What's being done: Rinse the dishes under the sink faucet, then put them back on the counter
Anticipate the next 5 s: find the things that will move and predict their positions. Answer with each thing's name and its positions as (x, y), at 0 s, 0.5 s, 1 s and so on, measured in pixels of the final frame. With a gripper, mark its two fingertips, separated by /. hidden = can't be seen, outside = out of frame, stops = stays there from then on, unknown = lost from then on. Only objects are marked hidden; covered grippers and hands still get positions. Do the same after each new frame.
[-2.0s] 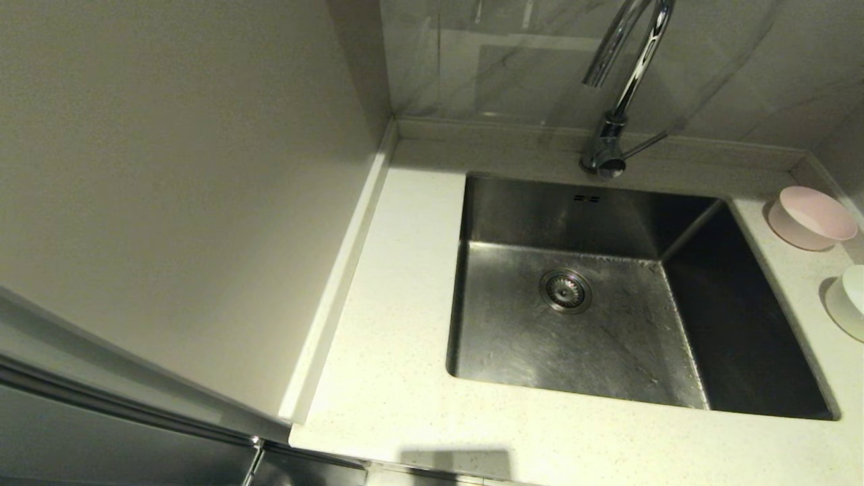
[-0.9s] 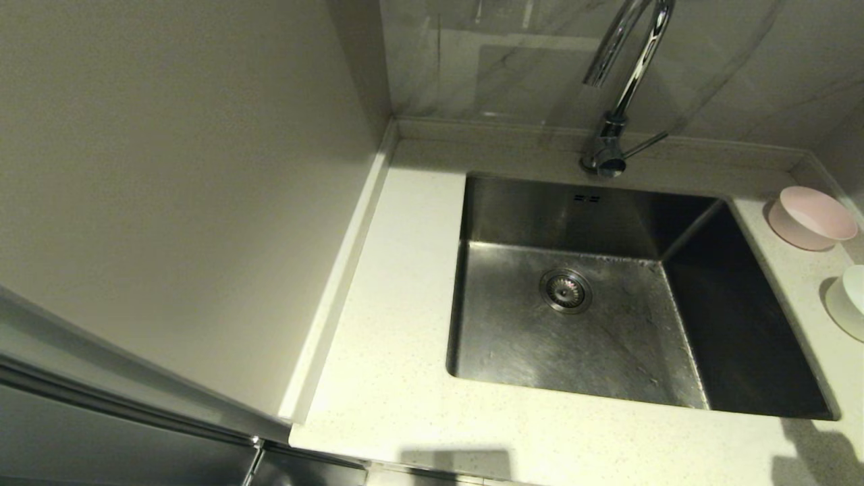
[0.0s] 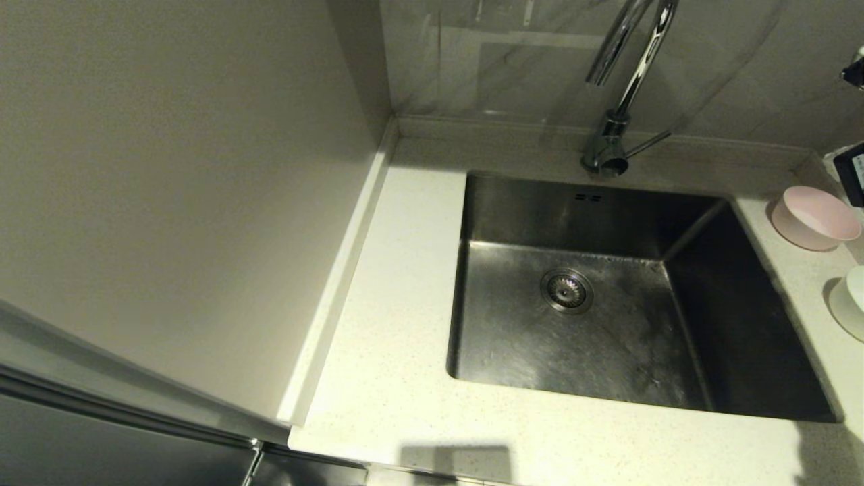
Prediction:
pink bowl: (814, 219) (814, 219) (814, 219) (814, 219) (814, 219) (815, 219) (806, 223) (789, 230) (710, 244) (644, 270) hidden
robot's right gripper: (835, 144)/(837, 143) (801, 141)/(803, 141) (779, 183)/(783, 183) (766, 180)/(809, 181) (775, 175)/(834, 174) (763, 191)/(824, 187) (777, 199)/(816, 197) (767, 208)/(769, 208) (667, 221)/(668, 221) (616, 250)/(617, 250) (607, 274)/(608, 274)

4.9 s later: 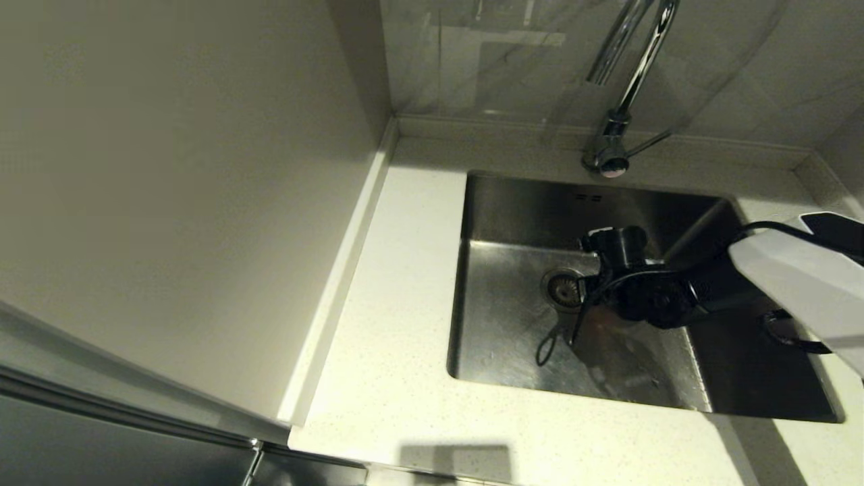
robot's right gripper: (606, 268)/(607, 268) (600, 280)/(614, 278) (596, 261)/(633, 257) (648, 213)/(706, 207) (850, 261)/outside outside (834, 285)/outside (820, 295)/outside (820, 299)/outside (817, 296)/outside (815, 295)/outside

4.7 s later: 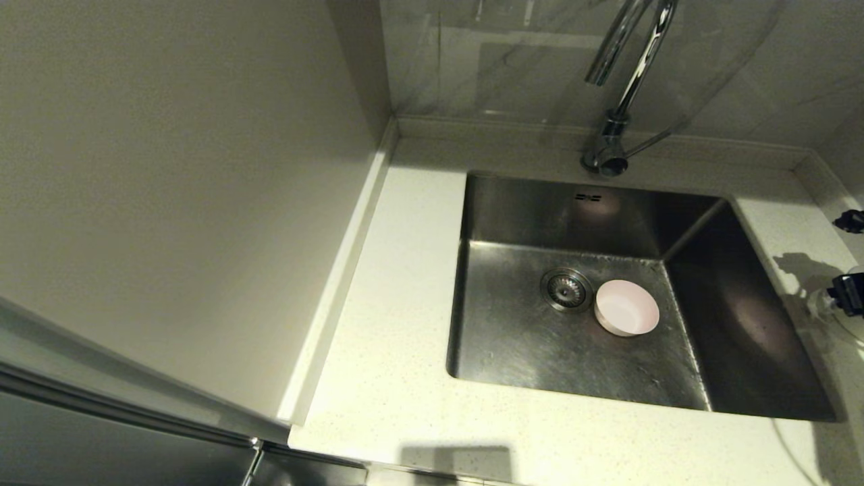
white bowl: (860, 304) (861, 304) (861, 303) (855, 295) (790, 269) (682, 269) (603, 271) (547, 272) (519, 273) stops
robot's right gripper: (816, 296)/outside (820, 297)/outside (846, 292)/(849, 292) (834, 288)/(835, 288) (763, 260)/(764, 259) (665, 270)/(666, 269) (594, 276)/(595, 275) (531, 274)/(532, 273) (496, 256)/(496, 255) (507, 262)/(508, 261) (504, 259)/(522, 241)

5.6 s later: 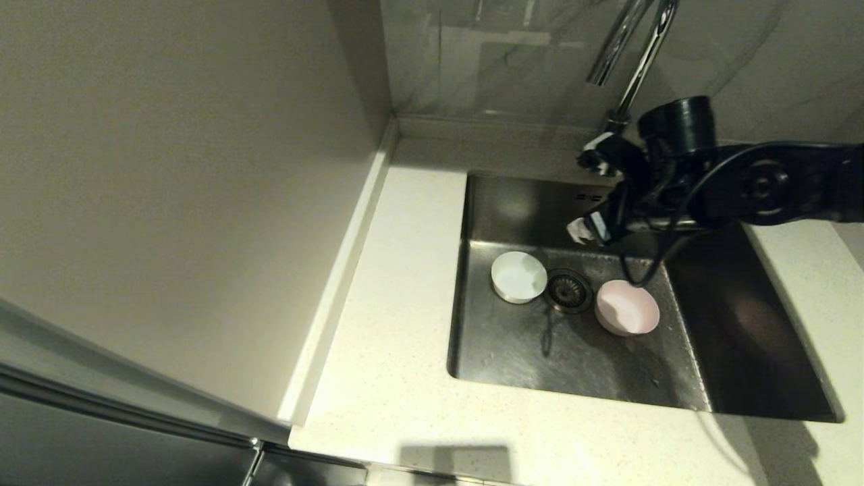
yellow bowl: hidden hidden hidden hidden hidden hidden hidden (845, 362) (760, 351) (682, 335) (638, 316)
robot's right gripper: (578, 213)/(618, 190) (764, 304)/(839, 308) (816, 342)/outside outside outside outside outside (827, 340)/(830, 341) (703, 326)/(705, 325) (622, 317)/(624, 316) (577, 279)/(579, 279)

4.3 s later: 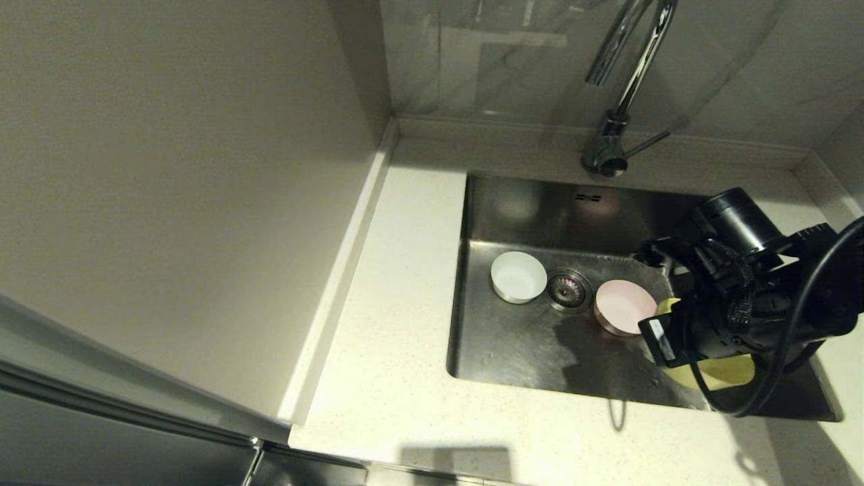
yellow bowl: (703, 344) (659, 325) (614, 306) (577, 293) (572, 305) (570, 312) stops
robot's right gripper: (654, 327)/(656, 327) (599, 294)/(601, 294) (552, 271)/(553, 271) (553, 277)/(555, 276) (552, 287)/(560, 286) (548, 272)/(582, 268) (658, 236)/(714, 240) (759, 237)/(805, 253) (751, 184)/(752, 185) (742, 112)/(743, 112) (703, 95)/(704, 96)

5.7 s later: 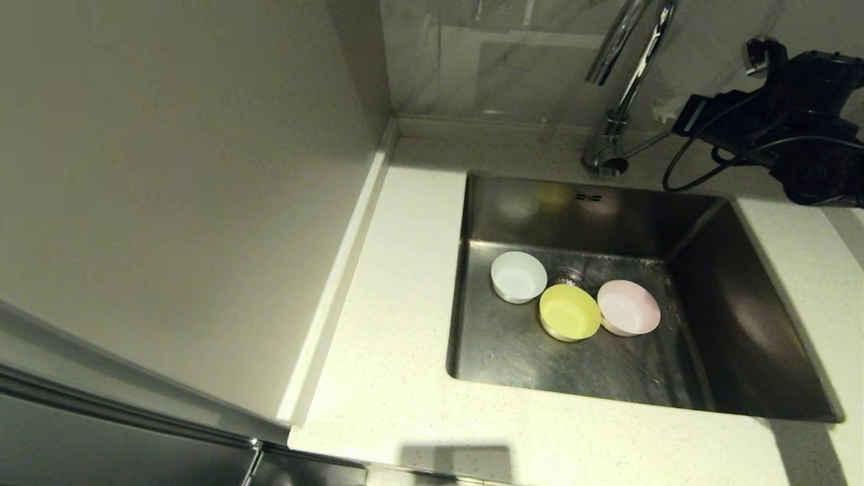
robot's right gripper: (662, 89)/(663, 89) (666, 106)/(667, 106) (685, 116)/(686, 117) (684, 108)/(685, 108) (674, 105)/(674, 105) (670, 110)/(671, 110) (675, 111)/(676, 111) (685, 102)/(686, 102) (678, 99)/(678, 100) (664, 112)/(665, 112) (668, 128)/(668, 128)

